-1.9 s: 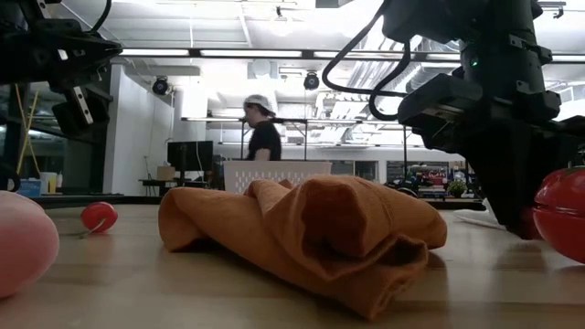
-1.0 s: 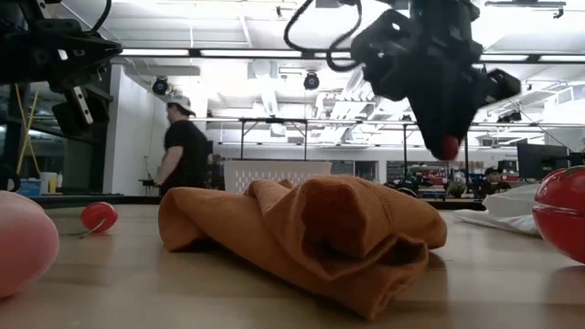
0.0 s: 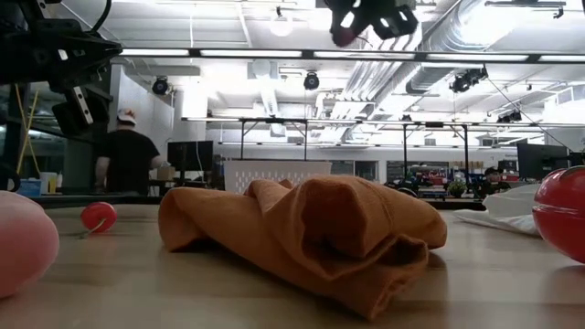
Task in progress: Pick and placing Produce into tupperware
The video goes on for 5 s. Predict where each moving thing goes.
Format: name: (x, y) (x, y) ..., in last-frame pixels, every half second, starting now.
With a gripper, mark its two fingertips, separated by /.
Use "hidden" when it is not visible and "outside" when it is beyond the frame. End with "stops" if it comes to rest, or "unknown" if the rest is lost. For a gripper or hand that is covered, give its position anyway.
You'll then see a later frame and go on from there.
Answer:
small red fruit: (343, 37) (336, 35) (328, 33) (324, 33) (326, 49) (316, 80) (305, 110) (300, 136) (294, 151) (290, 156) hidden
robot's left gripper: (115, 31)/(115, 31) (115, 32)/(115, 32) (119, 35)/(119, 35) (129, 44)/(129, 44) (135, 47)/(135, 47) stops
robot's right gripper: (335, 33)/(344, 43) (309, 8)/(315, 18) (310, 14)/(314, 22) (320, 30)/(322, 36) (325, 43)/(326, 48) (310, 81)/(311, 85) (300, 110)/(301, 115) (296, 134)/(297, 138) (290, 150)/(291, 154) (289, 165)/(291, 168) (291, 180)/(292, 183)

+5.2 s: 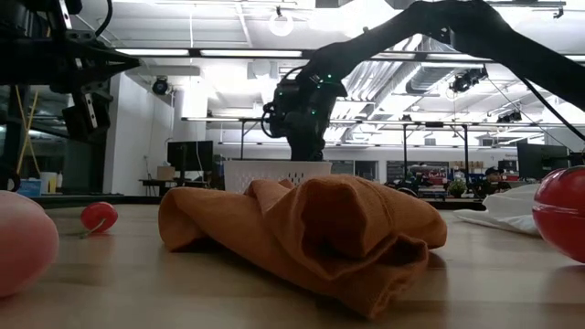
robot's left gripper: (137, 48)/(137, 48) (137, 48)/(137, 48) (137, 48)/(137, 48) (136, 48)/(136, 47) (135, 47)/(135, 47) (135, 47)/(135, 47) (135, 47)/(135, 47) (131, 45)/(131, 45) (127, 44)/(127, 43) (124, 42)/(124, 42) (122, 39)/(122, 39)
robot's right gripper: (291, 180)/(292, 183) (290, 179)/(292, 184) (281, 144)/(283, 149) (296, 120)/(298, 127) (306, 48)/(308, 58) outside/(345, 4) outside outside/(416, 1) (441, 32)/(451, 47) (458, 49)/(473, 64) (431, 9)/(446, 27)

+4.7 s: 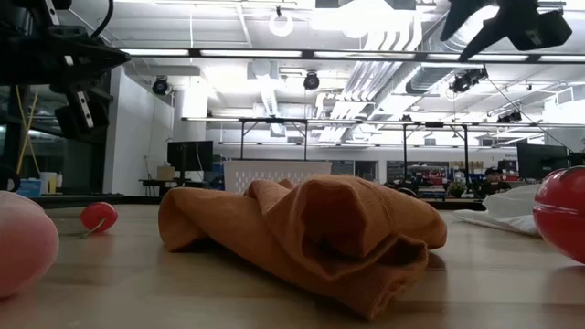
robot's right gripper: (445, 41)/(461, 59) outside/(454, 6) outside/(495, 7) outside outside outside outside outside outside outside outside

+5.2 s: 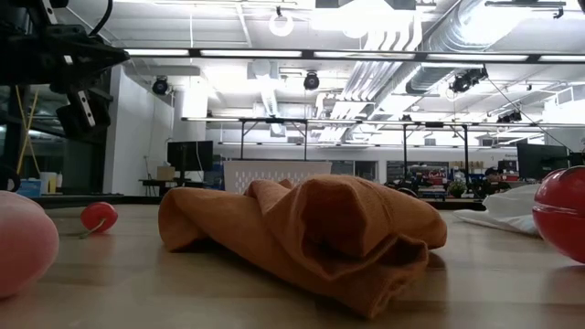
robot's right gripper: outside outside outside outside outside (565, 144)/(576, 153) (563, 162)/(577, 164) (572, 178)/(583, 178) outside outside outside

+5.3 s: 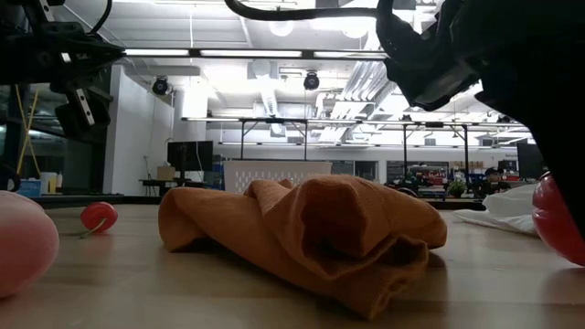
large red tomato: (580, 218) (575, 198) (569, 173) (470, 95) (371, 17) (350, 1) (348, 0) (347, 0) (350, 1) (355, 2) (360, 4)
robot's left gripper: (119, 36)/(119, 36) (119, 36)/(119, 36) (119, 36)/(119, 36) (119, 36)/(119, 36) (119, 36)/(119, 36) (119, 36)/(119, 36) (121, 38)/(121, 38) (129, 45)/(129, 45) stops
robot's right gripper: outside outside outside (420, 36)/(441, 67) outside/(373, 11) outside/(347, 8) outside/(337, 10) outside/(344, 6) outside/(358, 3) outside/(367, 10) outside/(359, 13)

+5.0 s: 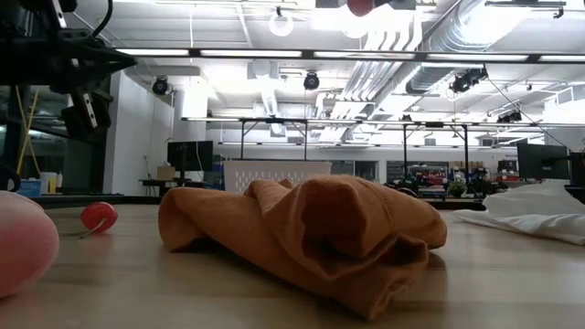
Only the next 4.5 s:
large red tomato: (360, 4) (347, 8) (322, 30) (299, 63) (283, 102) (281, 149) (272, 157) hidden hidden hidden
robot's right gripper: outside/(359, 13) outside/(346, 11) (312, 17)/(315, 35) (290, 52)/(293, 69) (277, 95)/(282, 112) (274, 144)/(280, 155) (263, 153)/(270, 163) (267, 162)/(274, 170) (271, 174)/(279, 181) (270, 173)/(280, 181)

